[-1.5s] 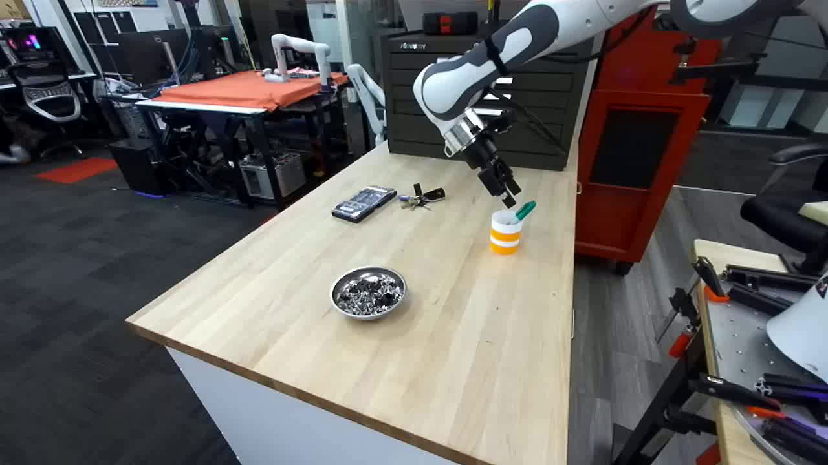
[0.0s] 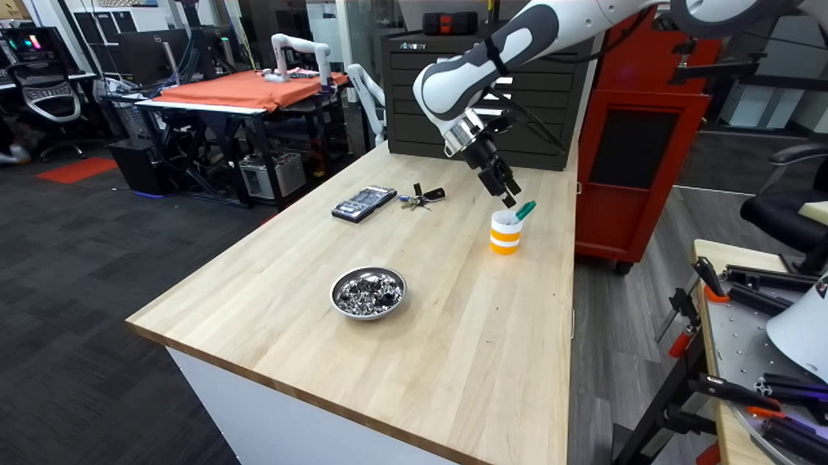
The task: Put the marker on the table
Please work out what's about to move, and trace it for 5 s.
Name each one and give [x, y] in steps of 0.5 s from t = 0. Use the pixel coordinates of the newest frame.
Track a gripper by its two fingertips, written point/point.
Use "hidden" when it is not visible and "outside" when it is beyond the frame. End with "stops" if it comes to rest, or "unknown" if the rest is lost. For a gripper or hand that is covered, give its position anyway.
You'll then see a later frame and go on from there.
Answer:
green-capped marker: [515, 220] [515, 220] [515, 220] [515, 220] [515, 220] [515, 220] [515, 219] [515, 218] [514, 211] [510, 198] [500, 183]
gripper: [518, 193]/[513, 205] [518, 193]/[513, 205] [518, 194]/[514, 206] [522, 200]/[517, 212] [525, 201]/[521, 213] [532, 204]/[528, 215] [535, 211]/[533, 218] [534, 210]/[533, 212] [534, 206]/[533, 209] [532, 186]/[532, 189] [525, 169]/[525, 172]

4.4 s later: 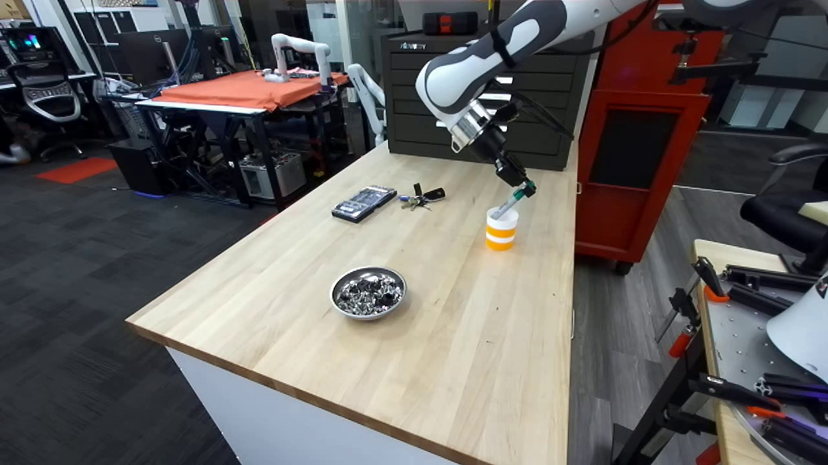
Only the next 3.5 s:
green-capped marker: [511, 201] [503, 183] [486, 182] [473, 206] [459, 230] [446, 252] stops
gripper: [532, 191]/[532, 194] [528, 172]/[527, 174] [513, 170]/[512, 173] [492, 194]/[491, 198] [478, 225]/[476, 230] [463, 243]/[461, 248] [472, 244]/[469, 254] unknown

